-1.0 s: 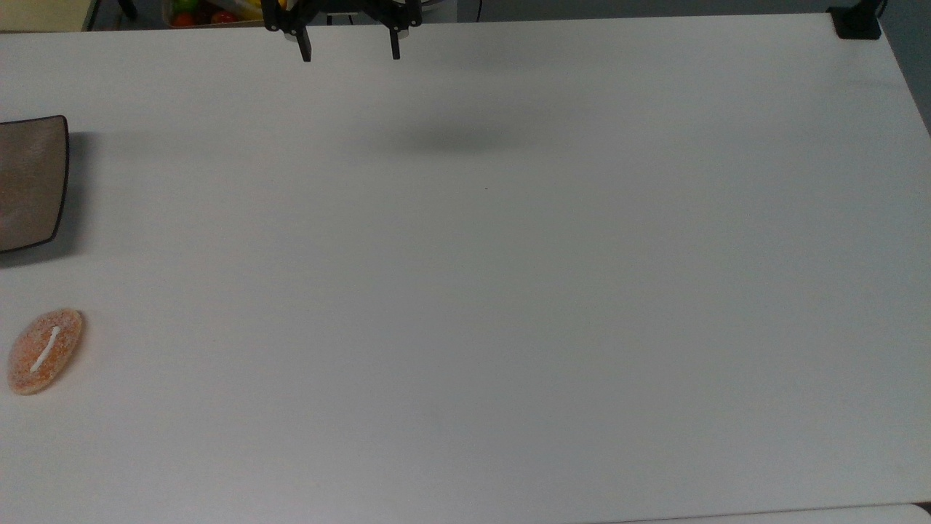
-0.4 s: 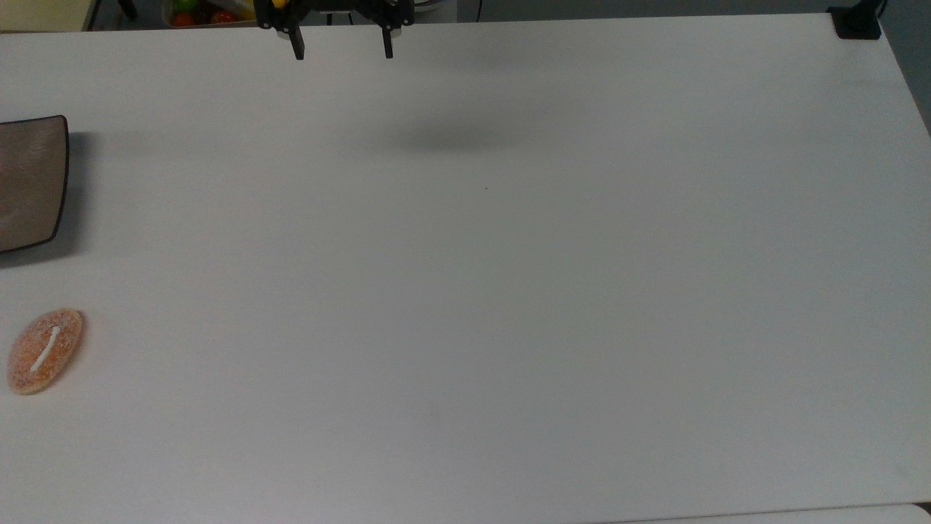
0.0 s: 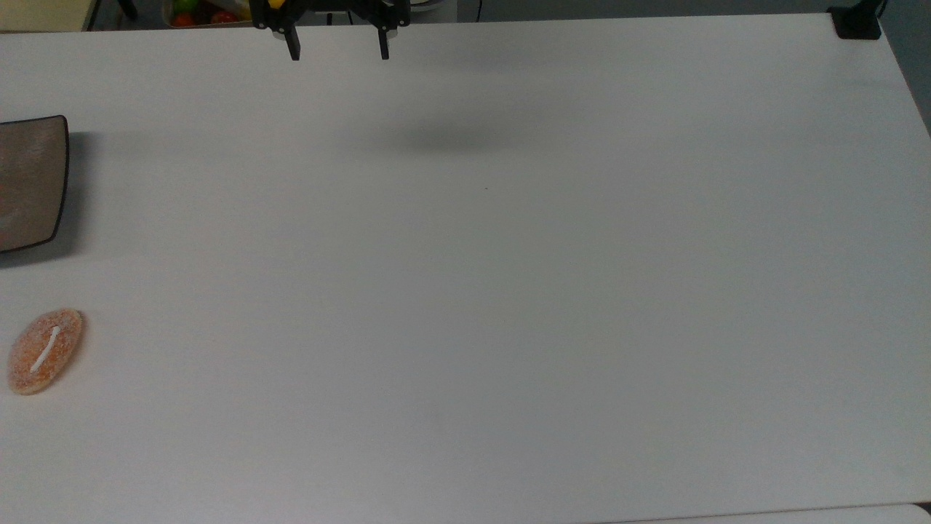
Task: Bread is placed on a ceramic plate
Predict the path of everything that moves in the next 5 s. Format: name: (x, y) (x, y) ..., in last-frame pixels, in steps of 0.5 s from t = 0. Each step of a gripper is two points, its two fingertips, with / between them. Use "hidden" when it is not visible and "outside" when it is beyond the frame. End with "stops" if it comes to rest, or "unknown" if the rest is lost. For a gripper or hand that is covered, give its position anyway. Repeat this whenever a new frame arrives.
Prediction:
gripper: (298, 55)/(379, 54) (220, 116)/(302, 124) (92, 187)/(169, 209) (0, 234)/(71, 266) outside/(65, 316) (14, 306)/(79, 336) (12, 318)/(76, 348) (8, 333)/(74, 363) (4, 332)/(69, 362) (18, 340)/(70, 364) (14, 345)/(47, 361)

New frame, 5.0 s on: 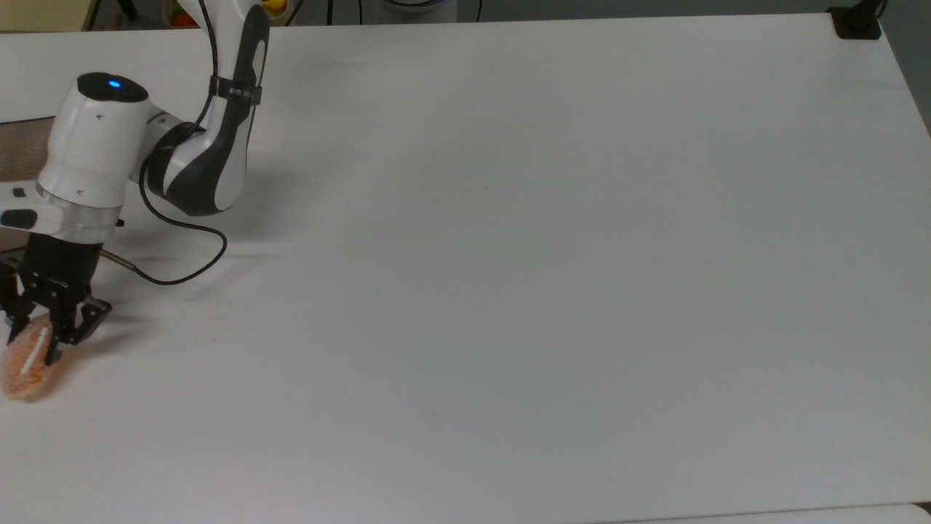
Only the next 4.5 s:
oval bread roll: (32, 357) hidden hidden (0, 201) (0, 199) stops
gripper: (15, 346)/(48, 361) outside outside outside outside/(21, 202) outside/(33, 192) (26, 81)/(96, 98) (122, 21)/(189, 37) (203, 3)/(278, 20) (273, 18)/(351, 34)

